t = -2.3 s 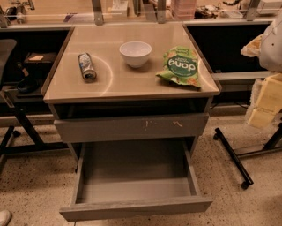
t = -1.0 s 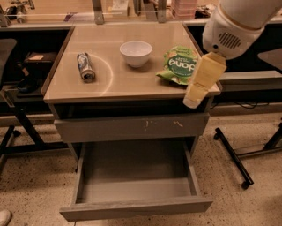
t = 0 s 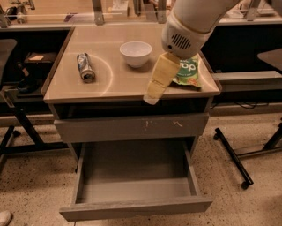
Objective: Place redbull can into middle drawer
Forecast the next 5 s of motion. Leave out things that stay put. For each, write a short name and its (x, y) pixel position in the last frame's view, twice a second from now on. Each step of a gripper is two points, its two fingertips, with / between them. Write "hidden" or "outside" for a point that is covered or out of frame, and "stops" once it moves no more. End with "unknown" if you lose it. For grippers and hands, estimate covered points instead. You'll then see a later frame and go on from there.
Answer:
robot gripper with yellow fingers: (149, 101)/(168, 42) (122, 100)/(137, 42) (106, 101)/(119, 43) (99, 92)/(116, 42) (97, 78)/(120, 43) (104, 78)/(129, 45) (104, 77)/(130, 45) (97, 75)/(123, 42) (87, 71)/(111, 38) (83, 72)/(107, 38) (74, 75)/(102, 42)

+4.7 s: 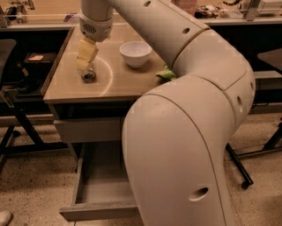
silver and blue Red Bull can: (87, 68) (87, 68) (87, 68) (87, 67) (86, 66) (85, 65) (80, 65) (90, 58) (100, 50) (100, 56) (99, 62)
robot gripper with yellow fingers: (81, 73)/(105, 38) (72, 76)/(100, 44) (69, 78)/(100, 49) (71, 79)/(100, 55) (76, 78)/(98, 59) (81, 77)/(96, 63) (83, 76)/(93, 64) (95, 71)/(103, 59) (106, 66)/(114, 54) (106, 72)/(113, 60) (105, 78)/(113, 65)

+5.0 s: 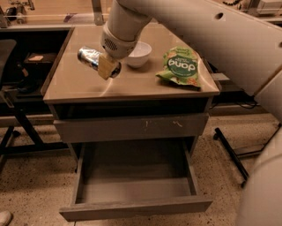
silver and blue Red Bull can: (99, 62) (99, 75) (98, 88) (106, 107) (113, 125) (119, 141) (121, 153) (124, 161) (123, 166) (123, 175) (123, 181)
robot gripper with yellow fingers: (105, 78)/(113, 65) (102, 93)/(113, 79) (99, 107)/(112, 91) (105, 126)/(118, 111) (111, 144)/(124, 130) (116, 160)/(129, 146) (119, 169)/(131, 156) (122, 176)/(134, 164) (122, 181)/(133, 169) (122, 189)/(132, 178) (123, 195)/(132, 183)

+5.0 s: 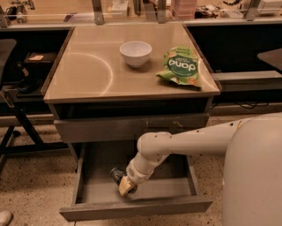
silver and blue Red Bull can: (123, 181) (126, 181) (129, 181) (133, 180) (134, 179) (134, 180) (133, 181) (132, 183) stops
robot gripper with yellow fingers: (123, 195)/(132, 183) (124, 194)/(134, 183) (127, 192)/(137, 182) (131, 190)/(141, 181) (132, 190)/(141, 181) (131, 190)/(142, 181) (130, 191)/(143, 181) (122, 190)/(150, 178) (123, 186)/(153, 174) (126, 182)/(155, 170) (129, 178)/(156, 166)

